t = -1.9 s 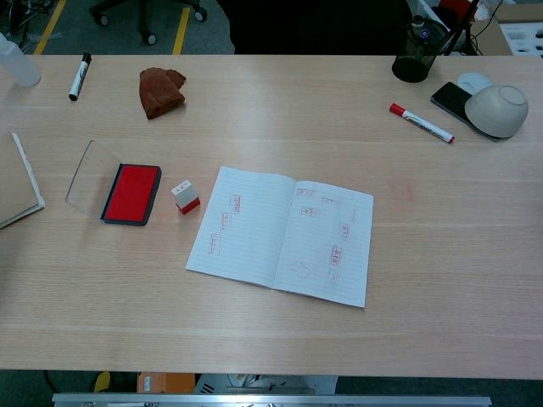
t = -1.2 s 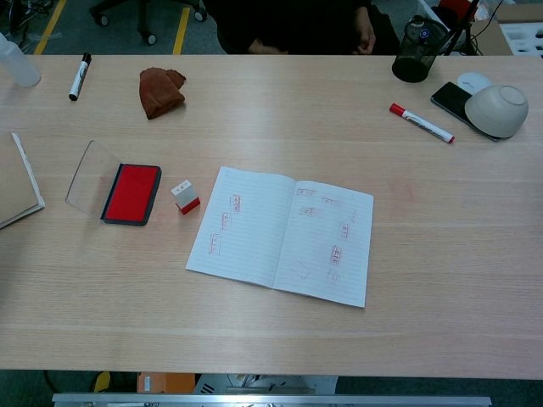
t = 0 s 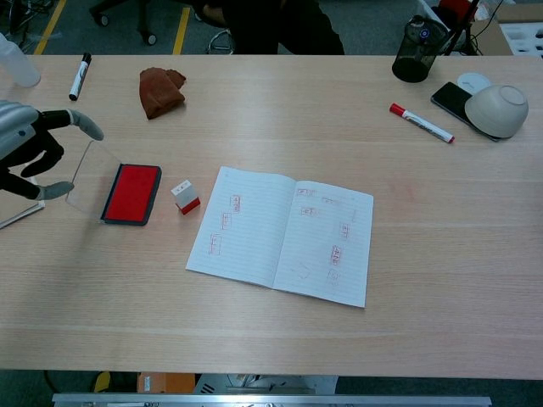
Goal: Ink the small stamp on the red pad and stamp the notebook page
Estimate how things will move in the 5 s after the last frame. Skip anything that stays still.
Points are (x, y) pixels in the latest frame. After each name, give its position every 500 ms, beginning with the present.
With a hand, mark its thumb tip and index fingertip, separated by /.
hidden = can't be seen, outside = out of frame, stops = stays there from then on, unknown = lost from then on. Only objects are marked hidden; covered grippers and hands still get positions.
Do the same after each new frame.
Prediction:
silver five-fingered robot hand: (72, 186)/(101, 137) (125, 197)/(155, 158) (154, 202)/(182, 168) (173, 207)/(199, 176) (183, 203)/(211, 166) (182, 199)/(210, 162) (176, 195)/(205, 159) (175, 192)/(202, 160) (174, 191)/(192, 171) (178, 193)/(191, 178) (177, 192)/(189, 180)

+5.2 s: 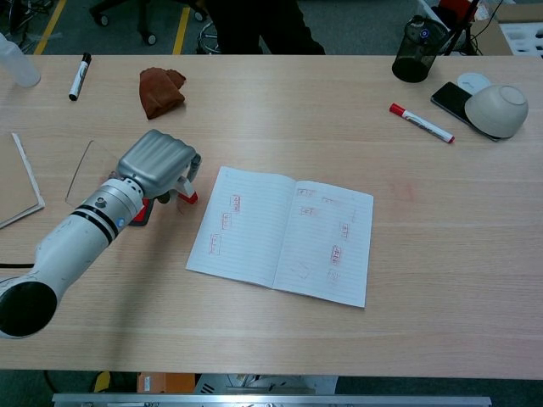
small white and red stamp: (184, 188) (186, 190) (187, 191) (188, 187) (208, 204) (202, 206) (147, 184) (126, 182) (128, 183) (133, 182) (144, 176)
silver five-fingered robot hand: (176, 192)/(188, 181) (178, 192)/(188, 182) (178, 190)/(187, 182) (178, 185)/(187, 177) (197, 202)/(207, 195) (191, 203)/(203, 198) (137, 181)/(147, 176) (116, 179)/(126, 174) (119, 181)/(131, 176) (124, 180)/(137, 175) (134, 174)/(146, 167)

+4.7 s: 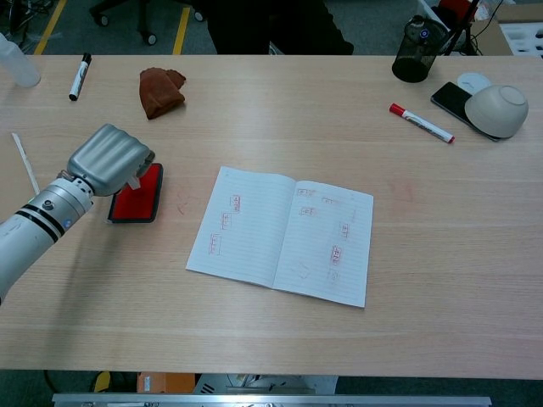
small white and red stamp: (134, 181) (150, 172) (186, 174) (215, 177) (233, 177) (240, 177) (242, 178) (244, 179) (254, 189) (260, 206) (260, 213)
silver five-fingered robot hand: (125, 179)/(138, 174) (139, 171)/(152, 163) (175, 172)/(188, 165) (205, 176)/(219, 170) (224, 175)/(238, 170) (230, 175)/(245, 170) (233, 177)/(248, 172) (235, 176)/(249, 171) (244, 187)/(260, 181) (250, 204)/(266, 199) (250, 213)/(266, 208)

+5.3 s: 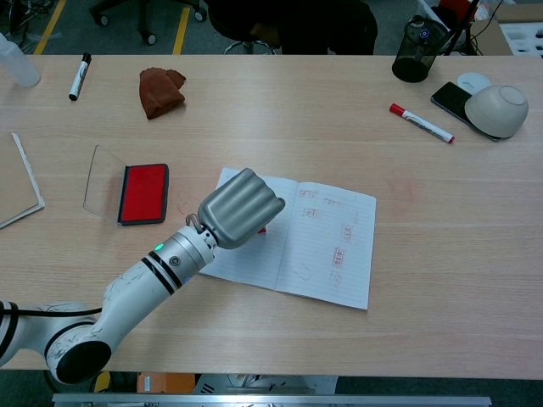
small white and red stamp: (260, 218) (260, 218) (260, 219) (260, 220) (248, 225) (238, 237) (241, 248) (244, 253) (246, 255) stops
silver five-fingered robot hand: (250, 218)/(266, 213) (250, 217)/(266, 212) (251, 219)/(266, 214) (251, 220)/(266, 215) (237, 222)/(254, 216) (227, 234)/(244, 229) (231, 246)/(248, 241) (234, 253)/(250, 248) (236, 255)/(252, 250) (240, 257)/(256, 252) (241, 257)/(257, 253)

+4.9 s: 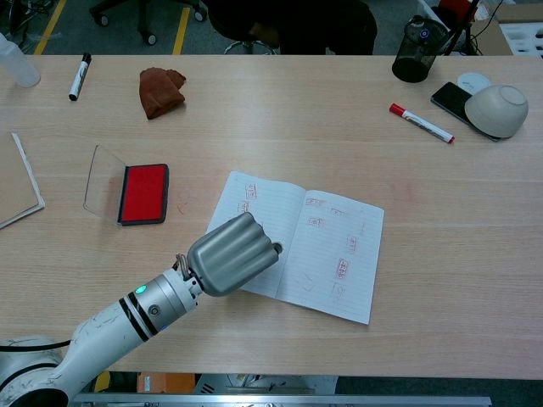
small white and red stamp: (249, 255) (248, 255) (248, 255) (238, 220) (214, 198) (194, 186) stops
silver five-fingered robot hand: (241, 257)/(257, 253) (240, 258)/(256, 254) (240, 258)/(256, 254) (227, 219)/(244, 214) (204, 194)/(220, 189) (184, 182)/(199, 177) (181, 181)/(211, 165) (170, 160)/(205, 125) (94, 138)/(120, 88) (0, 163)/(10, 112) outside

